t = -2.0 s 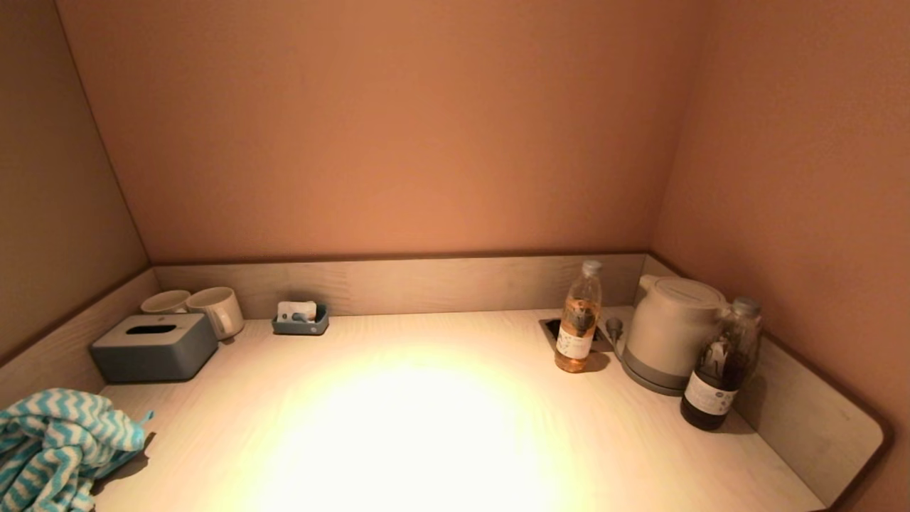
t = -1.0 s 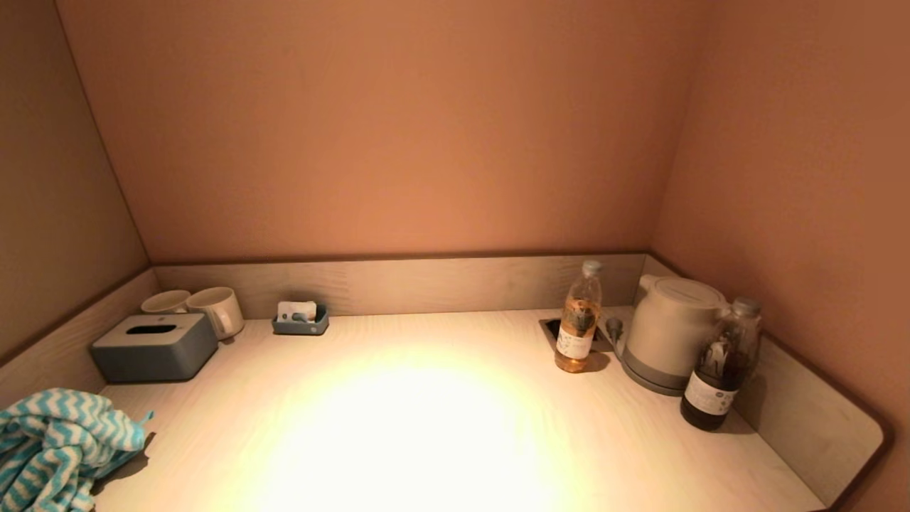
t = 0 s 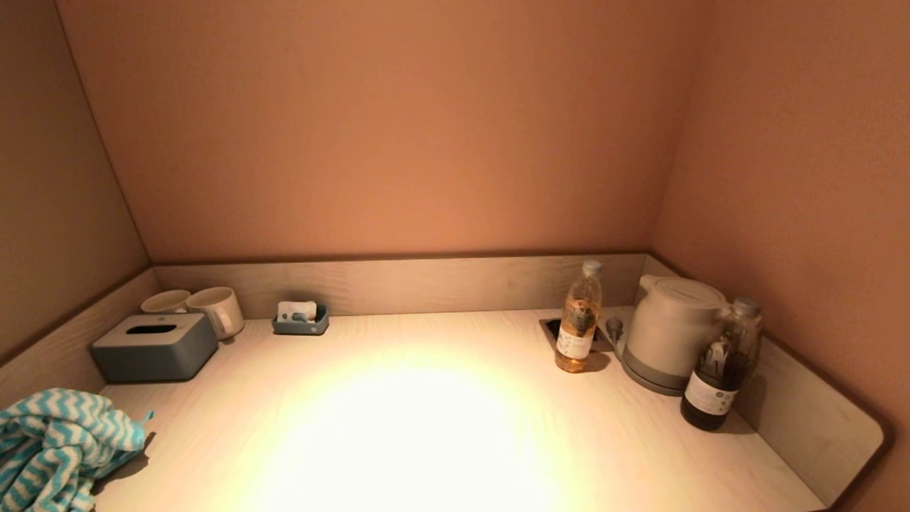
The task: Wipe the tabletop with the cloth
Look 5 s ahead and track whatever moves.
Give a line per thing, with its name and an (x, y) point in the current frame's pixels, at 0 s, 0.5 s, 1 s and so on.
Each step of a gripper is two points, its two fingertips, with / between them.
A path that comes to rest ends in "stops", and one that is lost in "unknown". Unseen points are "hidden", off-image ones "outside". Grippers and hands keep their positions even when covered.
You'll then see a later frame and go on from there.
robot's left gripper: outside (6, 393)/(10, 392) (8, 412)/(42, 401) (9, 408)/(84, 380) (21, 422)/(106, 386) outside/(89, 378) (7, 430)/(101, 396) (32, 449)/(120, 415) (52, 456)/(134, 422) (72, 450)/(128, 426) (97, 446)/(113, 439)

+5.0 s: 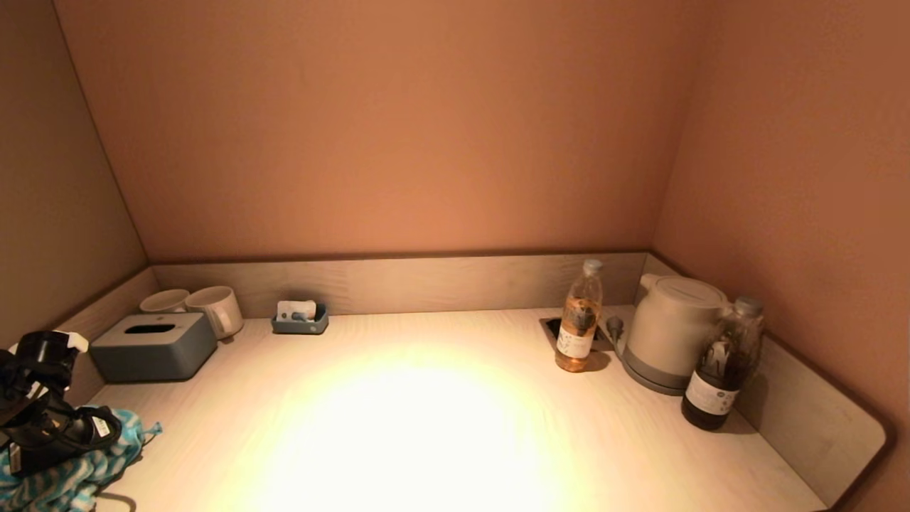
blue and white zigzag cloth: (65, 458) (79, 446) (132, 399) (190, 369) (255, 363) (294, 397) (332, 430) (359, 451) (360, 448) (367, 451) (376, 462)
robot's left gripper: (97, 446)/(113, 439) (94, 421)/(110, 414) (124, 347)/(140, 341) (181, 311)/(195, 306) (272, 281)/(283, 278) (368, 313)/(378, 312) (390, 390)/(402, 391) (379, 422)/(391, 424) (374, 426)/(386, 428) (395, 422)/(407, 425) (411, 453)/(423, 458)

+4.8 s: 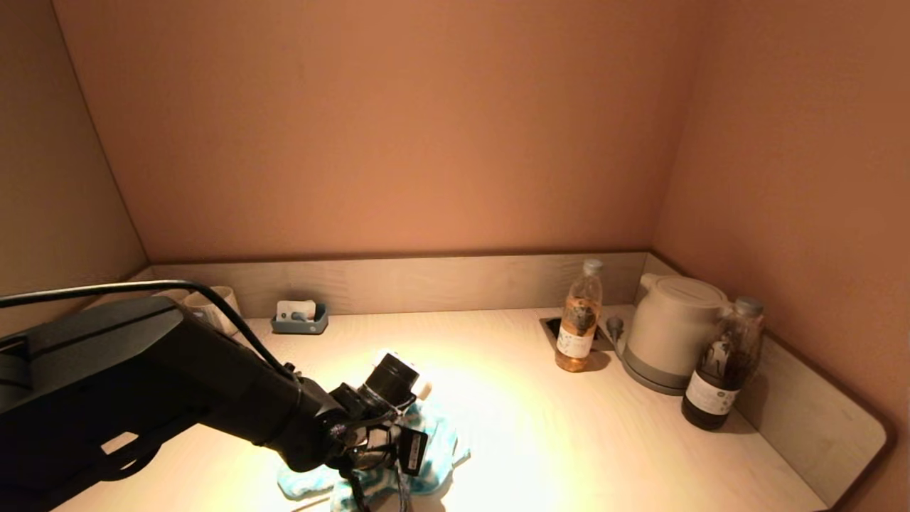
blue and white zigzag cloth: (378, 458) (373, 469) (375, 449) (377, 428) (385, 419) (370, 432) (342, 429) (359, 417) (384, 414) (375, 426) (347, 423)
robot's left gripper: (412, 437)/(424, 440) (381, 485)/(394, 490) (328, 446)/(341, 448) (349, 395)/(360, 396) (412, 413)/(424, 415) (391, 461)/(404, 465) (322, 435)/(334, 437) (368, 388)/(379, 389) (426, 419)/(437, 422) (404, 468)/(416, 472) (328, 449)/(342, 451)

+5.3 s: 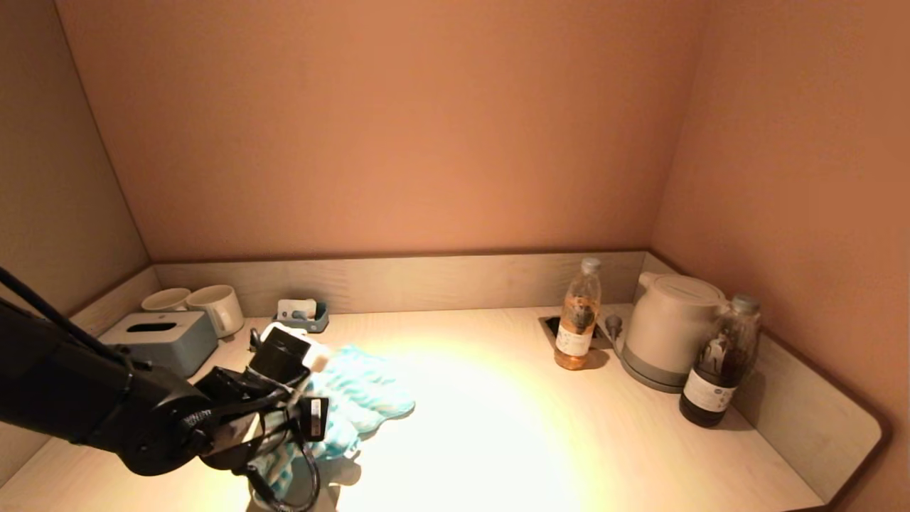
blue and white zigzag cloth: (327, 415) (273, 376) (218, 337) (165, 343) (113, 379) (60, 415) (57, 426) (66, 430) (75, 435) (77, 441) (74, 443)
robot's left gripper: (303, 397)/(316, 397) (278, 341)/(293, 340) (198, 266)/(215, 264) (30, 227)/(53, 224) outside outside outside (12, 355)/(33, 350) (58, 397)/(76, 391) (60, 403)/(77, 396) (42, 414)/(77, 401)

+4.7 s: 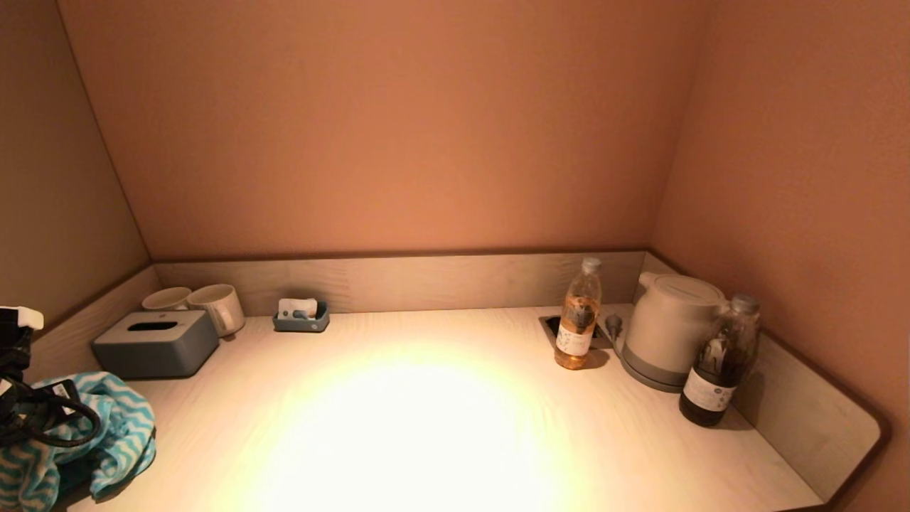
robot's left gripper: (50, 408)/(68, 402) (35, 418)/(89, 397) (6, 404)/(86, 374) outside/(77, 347) (25, 341)/(28, 340) (18, 287)/(21, 286) outside outside outside stops

